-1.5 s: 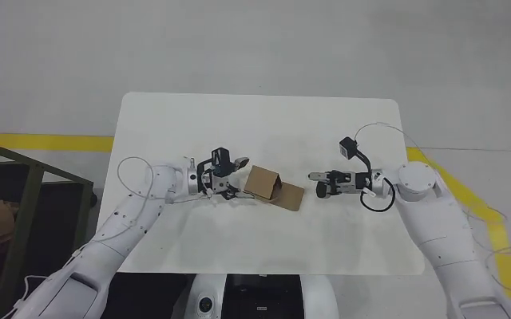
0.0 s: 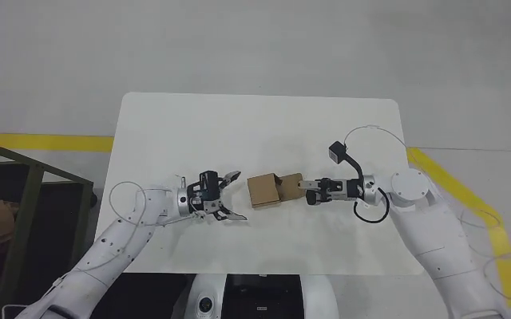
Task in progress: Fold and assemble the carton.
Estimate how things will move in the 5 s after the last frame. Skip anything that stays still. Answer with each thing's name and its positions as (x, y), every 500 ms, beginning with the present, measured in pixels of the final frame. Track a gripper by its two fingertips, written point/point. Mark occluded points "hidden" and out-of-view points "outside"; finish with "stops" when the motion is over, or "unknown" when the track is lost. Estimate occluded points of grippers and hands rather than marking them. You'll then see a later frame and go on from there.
brown cardboard carton: (273, 190) (273, 190) (273, 190) (273, 184) (274, 178) (275, 180) (275, 187) (275, 190) (275, 192) (276, 195) (273, 198)
robot's left gripper: (240, 172)/(246, 221) (253, 168)/(261, 213) (253, 169)/(261, 214) (256, 175)/(263, 205) (254, 167)/(261, 198) (251, 168)/(257, 201) (257, 172)/(261, 207) (258, 176)/(260, 213) (261, 176)/(263, 215) (261, 176)/(263, 217) (258, 182)/(260, 220)
robot's right gripper: (300, 184)/(305, 195) (301, 184)/(307, 195) (301, 183)/(306, 194) (300, 182)/(306, 193) (307, 177)/(312, 189) (310, 174)/(314, 188) (295, 187)/(298, 190) (296, 188)/(296, 188) (290, 191)/(291, 191) (288, 195)/(289, 195) (280, 193)/(291, 196)

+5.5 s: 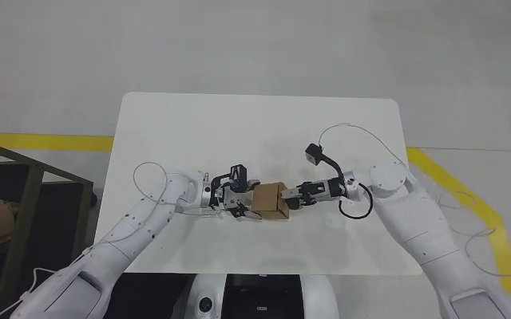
brown cardboard carton: (270, 201) (271, 201) (273, 202) (275, 203) (277, 203) stops
robot's right gripper: (281, 194)/(286, 200) (284, 195)/(289, 201) (287, 197)/(289, 203) (293, 197)/(295, 204) (303, 198)/(301, 205) (301, 202)/(300, 206) (298, 204)/(299, 209) (293, 206)/(296, 210) (292, 208)/(295, 212) (291, 208)/(293, 211) (289, 207)/(291, 210)

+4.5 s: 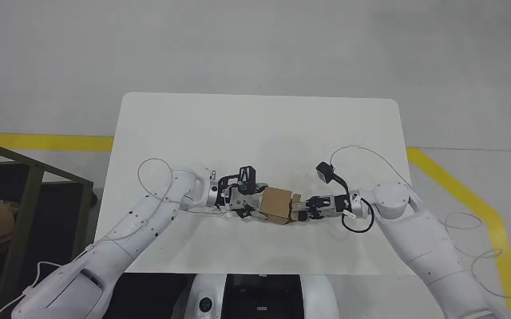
robot's left gripper: (267, 188)/(267, 219) (267, 188)/(267, 219) (269, 190)/(268, 221) (268, 190)/(267, 221) (267, 190)/(266, 220) (266, 190)/(265, 219) (267, 191)/(266, 218) (267, 194)/(267, 215) (263, 191)/(263, 214) (256, 167)/(258, 212) (266, 168)/(259, 213)

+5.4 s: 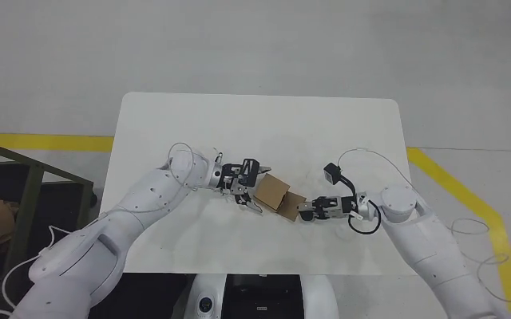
robot's left gripper: (270, 169)/(260, 213) (272, 175)/(266, 206) (271, 174)/(266, 204) (270, 173)/(265, 203) (266, 167)/(264, 197) (268, 169)/(267, 199) (272, 173)/(269, 204) (273, 175)/(270, 205) (273, 177)/(269, 207) (275, 179)/(271, 209) (271, 179)/(268, 208)
robot's right gripper: (297, 207)/(299, 211) (296, 204)/(298, 210) (305, 205)/(305, 209) (307, 202)/(309, 208) (316, 199)/(318, 206) (299, 200)/(301, 205) (293, 200)/(296, 204) (289, 201)/(292, 205) (289, 201)/(291, 203) (286, 200)/(288, 202) (290, 201)/(293, 204)

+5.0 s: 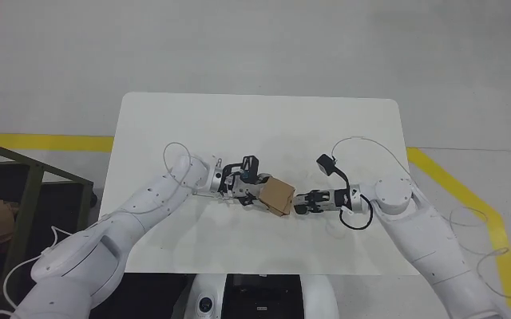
robot's left gripper: (271, 179)/(268, 208) (270, 177)/(267, 206) (271, 178)/(268, 207) (271, 176)/(269, 204) (263, 165)/(261, 209) (244, 138)/(251, 180) (221, 118)/(236, 152) (189, 109)/(210, 138) (167, 98)/(192, 124) (160, 92)/(188, 117) (160, 92)/(188, 117)
robot's right gripper: (290, 201)/(293, 204) (292, 209)/(292, 209) (284, 209)/(284, 209) (291, 205)/(291, 206) (299, 198)/(299, 198) (305, 181)/(305, 181) (329, 145)/(335, 146) (344, 124)/(356, 122) (355, 105)/(370, 102) stops

